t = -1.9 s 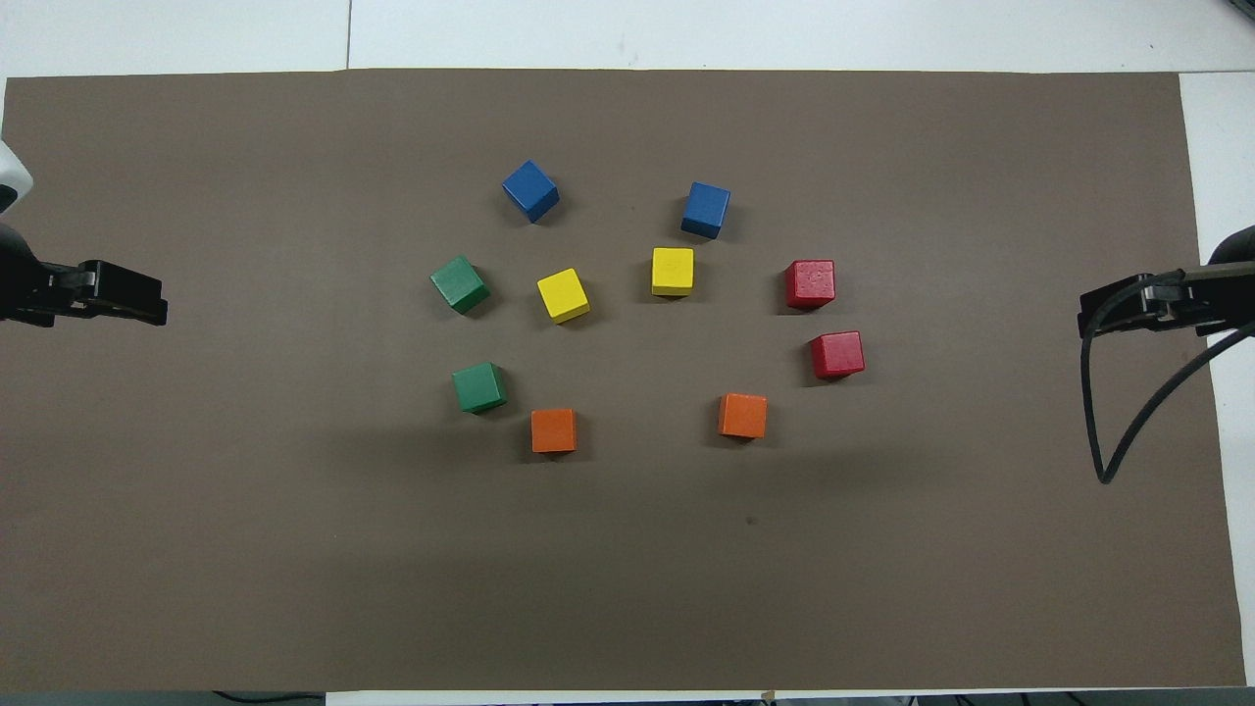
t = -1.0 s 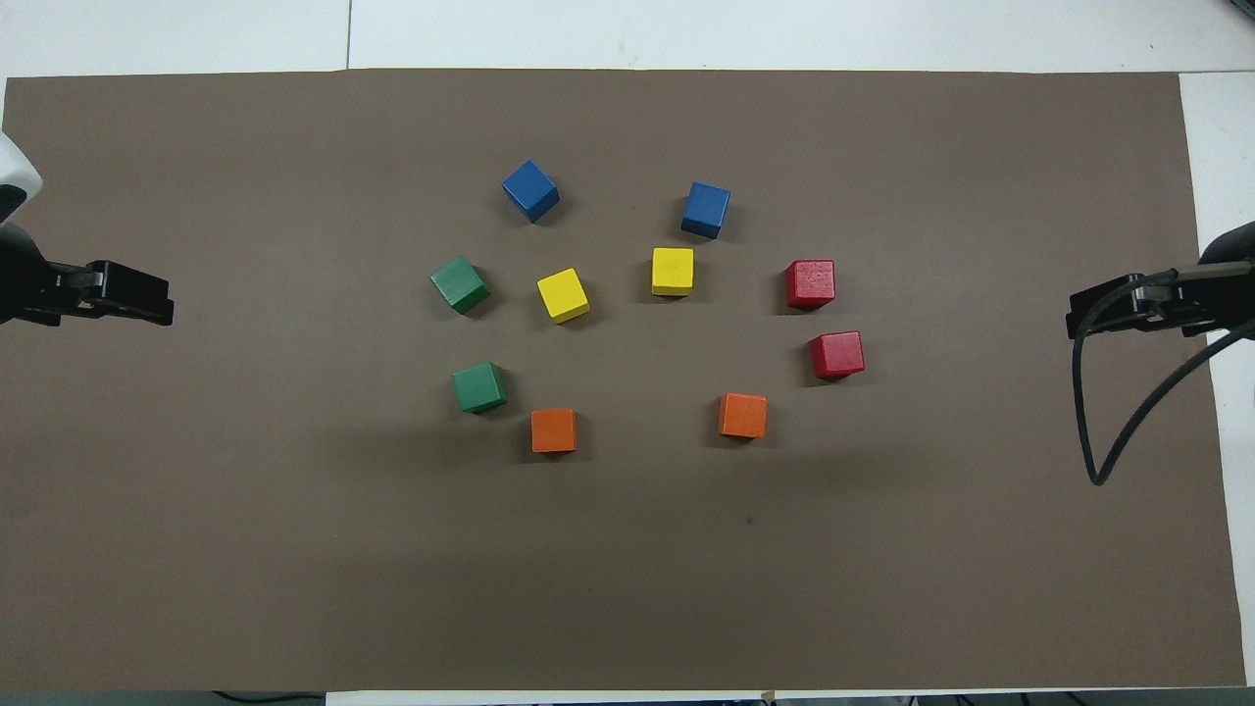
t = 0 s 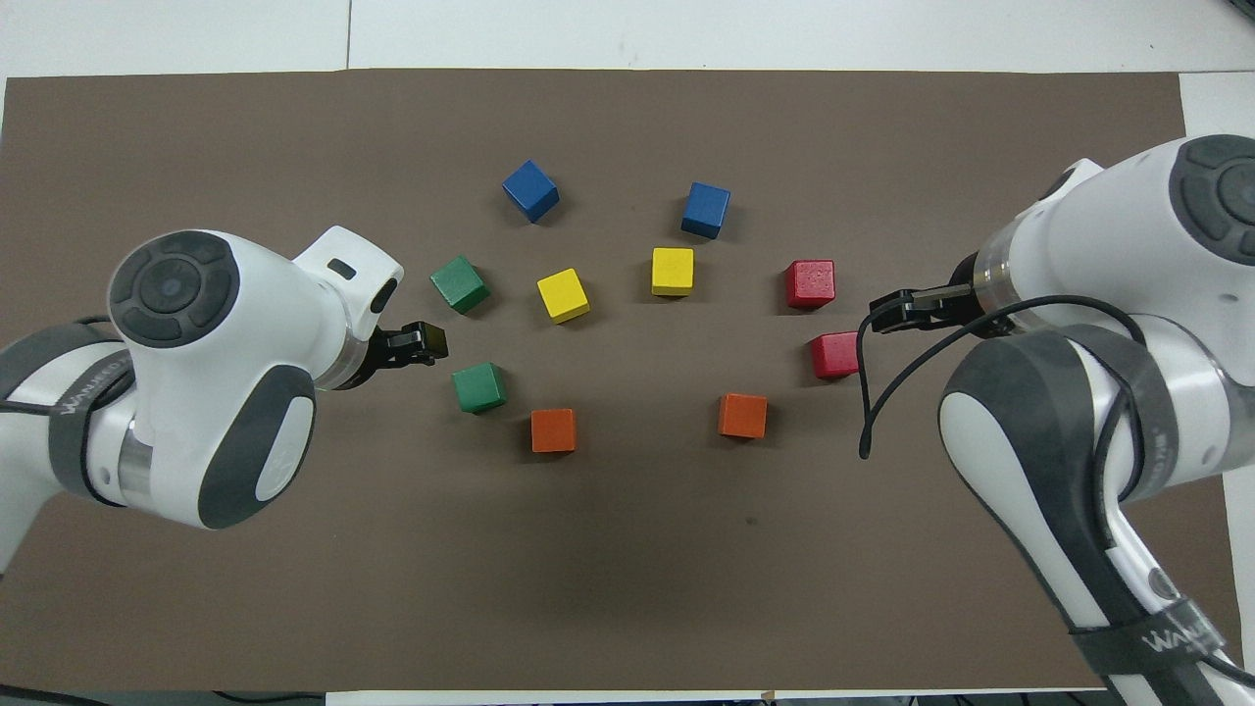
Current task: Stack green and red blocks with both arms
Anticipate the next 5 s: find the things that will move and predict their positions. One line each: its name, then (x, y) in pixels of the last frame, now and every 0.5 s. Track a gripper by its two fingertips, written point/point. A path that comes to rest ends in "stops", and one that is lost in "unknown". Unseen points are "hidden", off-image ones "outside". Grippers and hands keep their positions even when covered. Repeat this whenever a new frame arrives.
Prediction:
green block: (478, 388) (478, 388) (478, 388) (478, 388) hidden hidden (353, 349) (261, 316) (258, 302) stops
red block: (837, 355) (837, 355) (837, 355) (837, 355) (837, 355) (838, 357) (880, 343) (962, 317) (999, 320) stops
robot's left gripper: (425, 352)/(344, 369) (483, 352)/(412, 374) (503, 366)/(435, 389) (521, 373)/(455, 396) (520, 374)/(455, 398) (501, 389)/(464, 401) (365, 336)/(323, 344) (274, 323)/(233, 325) (277, 308)/(238, 310) (280, 308)/(241, 312) (291, 304)/(224, 311)
robot's right gripper: (975, 313)/(888, 320) (919, 315)/(841, 318) (897, 321)/(823, 324) (885, 336)/(815, 339) (874, 342)/(806, 345) (857, 344)/(806, 346) (872, 335)/(834, 337) (996, 306)/(957, 309) (1016, 310)/(978, 312) (1012, 311)/(975, 313) (1019, 309)/(964, 313)

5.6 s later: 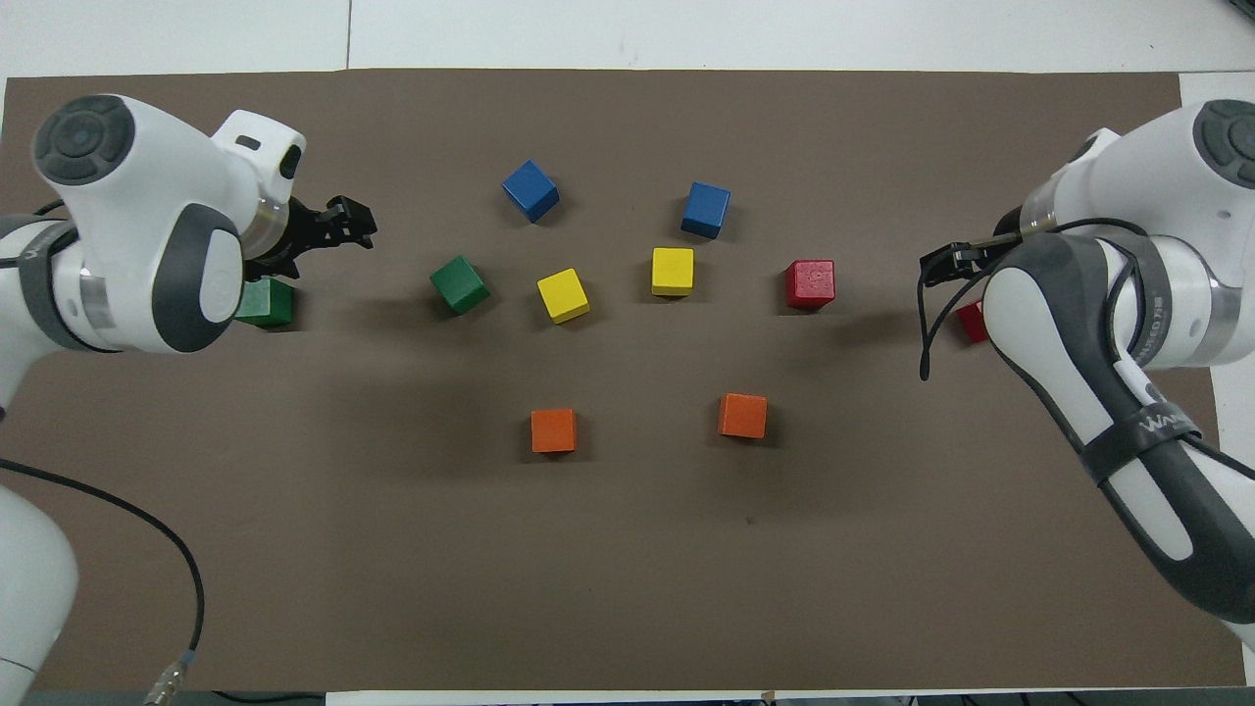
green block: (459, 284) (459, 284) (459, 284) (462, 287) (443, 294) (288, 296) (220, 281) (214, 286) (221, 291) (229, 292) (233, 290)
red block: (810, 284) (810, 284) (810, 284) (810, 284) (810, 284) hidden hidden (986, 241) (1012, 261) (1016, 292) (1014, 301)
robot's left gripper: (359, 238)/(291, 267) (453, 215)/(392, 254) (471, 244)/(411, 279) (483, 259)/(425, 292) (464, 277)/(429, 296) (307, 280)/(261, 286) (244, 271)/(200, 271) (240, 276)/(198, 275) (241, 279)/(199, 280) (253, 282)/(211, 285) (258, 279)/(214, 282)
robot's right gripper: (1004, 268)/(931, 276) (901, 259)/(823, 264) (869, 248)/(796, 250) (852, 253)/(783, 252) (846, 265)/(779, 264) (832, 275)/(775, 273) (831, 273)/(791, 273) (1010, 220)/(965, 233) (1047, 228)/(1004, 246) (1034, 266)/(995, 286) (1035, 278)/(996, 297)

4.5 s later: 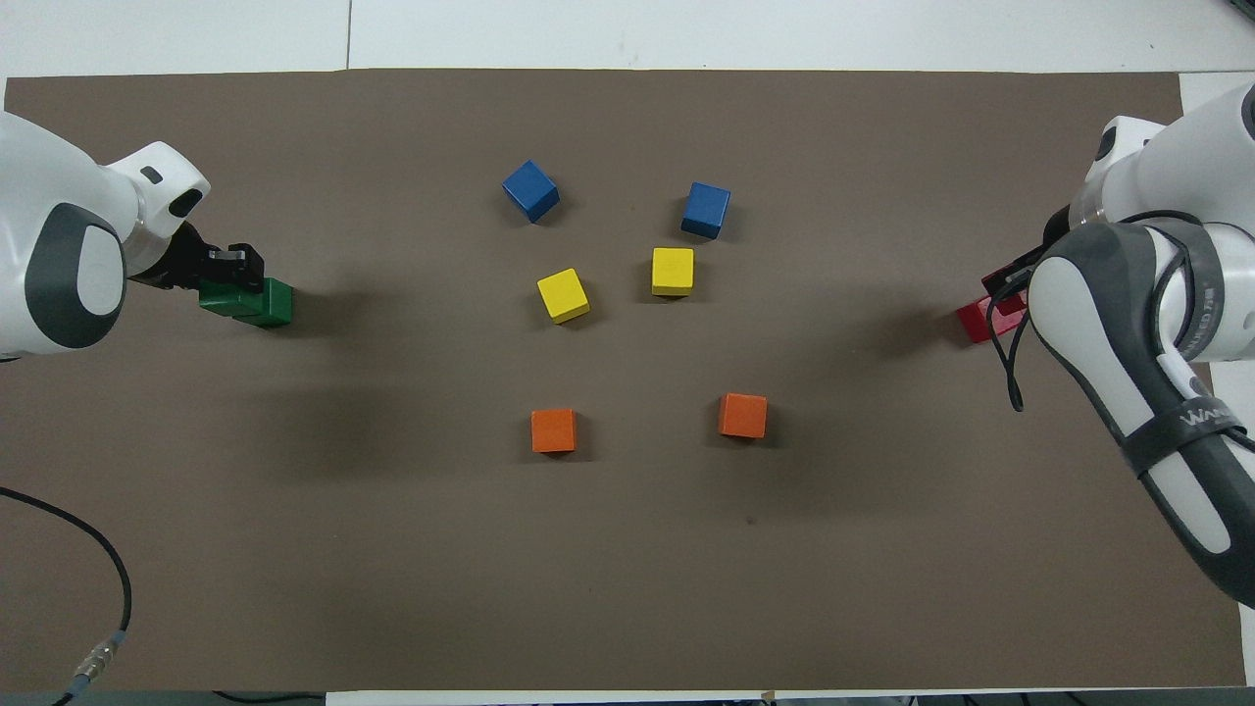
robot's left gripper: (253, 282)/(212, 285) (258, 279)/(214, 282) (272, 282)/(202, 288) (215, 282)/(133, 289) (121, 357)/(17, 365) (120, 360)/(17, 368) (110, 352)/(5, 361) (116, 353)/(12, 361) (136, 334)/(29, 336) (160, 333)/(51, 330) (153, 333)/(45, 331)
robot's right gripper: (1034, 268)/(995, 287) (1035, 279)/(996, 297) (1026, 287)/(989, 305) stops

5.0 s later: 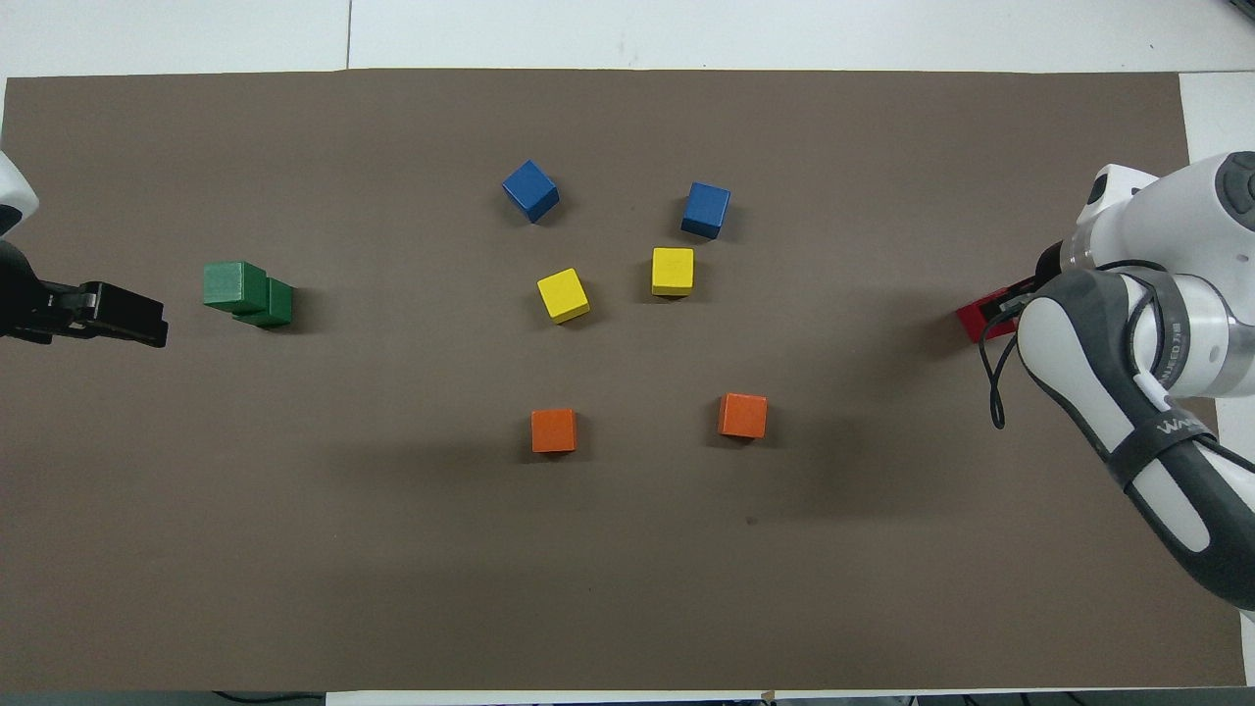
robot's right gripper: (1026, 292)/(989, 310) (1038, 287)/(972, 313) (1040, 281)/(973, 306) (1066, 263)/(983, 277) (1139, 288)/(1041, 304) (1157, 314)/(1053, 328) (1181, 353)/(1076, 365) (1194, 354)/(1087, 367) stops

